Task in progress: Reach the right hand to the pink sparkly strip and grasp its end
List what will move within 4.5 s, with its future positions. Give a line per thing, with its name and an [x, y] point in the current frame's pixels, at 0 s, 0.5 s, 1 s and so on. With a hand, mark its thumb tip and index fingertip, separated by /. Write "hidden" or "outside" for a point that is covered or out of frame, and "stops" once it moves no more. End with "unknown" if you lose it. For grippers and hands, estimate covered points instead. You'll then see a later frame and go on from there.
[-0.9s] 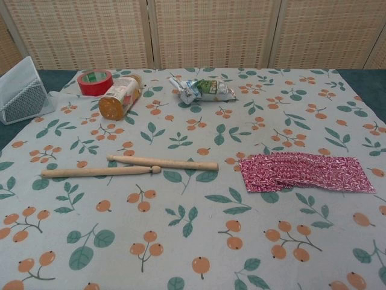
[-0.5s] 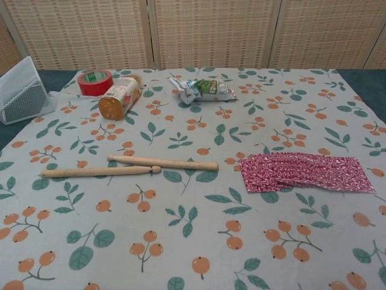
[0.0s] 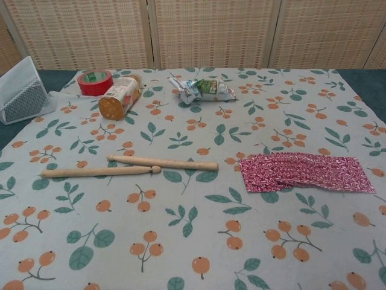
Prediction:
pink patterned strip of cards: [306, 173] [306, 173] [306, 173] [305, 173] [312, 173] [302, 173] [301, 173] [298, 172] [297, 172] [303, 171]
right robot hand: outside [385, 184]/[370, 146] [385, 196]/[348, 158] [385, 201]/[341, 163] [385, 204]/[358, 165] outside [385, 203]/[373, 178] [385, 195]/[344, 170] [384, 201]/[335, 172] [385, 192]/[355, 167]

